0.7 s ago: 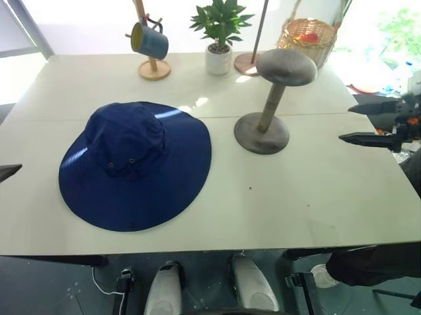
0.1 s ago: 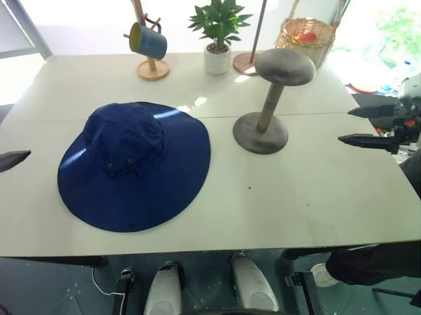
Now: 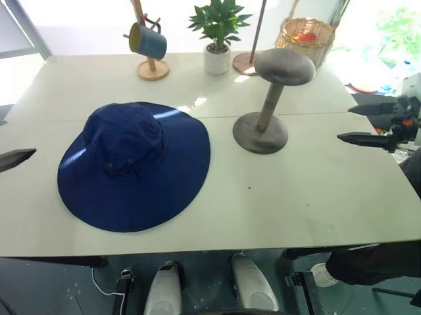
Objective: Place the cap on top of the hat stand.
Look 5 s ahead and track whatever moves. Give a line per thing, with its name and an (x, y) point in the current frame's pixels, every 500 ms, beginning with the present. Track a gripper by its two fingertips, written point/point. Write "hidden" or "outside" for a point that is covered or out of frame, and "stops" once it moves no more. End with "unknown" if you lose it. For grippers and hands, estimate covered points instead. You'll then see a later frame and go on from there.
navy blue wide-brim hat: (136, 164) (136, 164) (136, 164) (145, 161) (158, 154) (173, 143) (181, 135) (178, 112) (185, 72) (194, 44) (195, 38)
left gripper: (7, 122)/(36, 150) (44, 154)/(62, 183) (80, 186)/(88, 216) (86, 178)/(93, 206) (99, 166)/(106, 192) (126, 150)/(131, 177) (151, 144)/(151, 159) (145, 128)/(144, 133) (135, 70)/(136, 76) (133, 19)/(134, 26) (139, 6)/(141, 12)
right gripper: (347, 110)/(336, 136) (326, 123)/(320, 155) (304, 135)/(305, 173) (307, 131)/(305, 168) (309, 127)/(306, 164) (309, 126)/(305, 162) (311, 125)/(305, 161) (326, 121)/(315, 156) (337, 116)/(323, 150) (355, 111)/(337, 144) (376, 105)/(354, 138)

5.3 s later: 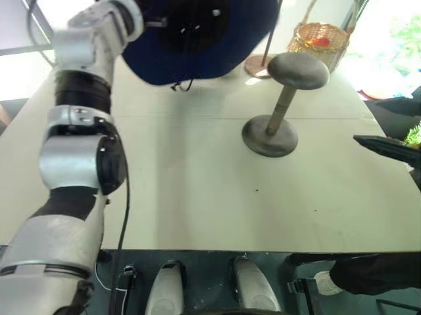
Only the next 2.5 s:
navy blue wide-brim hat: (199, 25) (272, 37) (286, 83) (276, 123) (276, 120) (278, 120)
left gripper: (153, 0)/(154, 3) (213, 9)/(214, 12) (234, 62)/(234, 67) (226, 136)/(224, 140) (223, 115)/(222, 139) (156, 93)/(168, 123)
right gripper: (375, 103)/(353, 136) (407, 103)/(383, 135) outside outside outside (420, 115)/(396, 148)

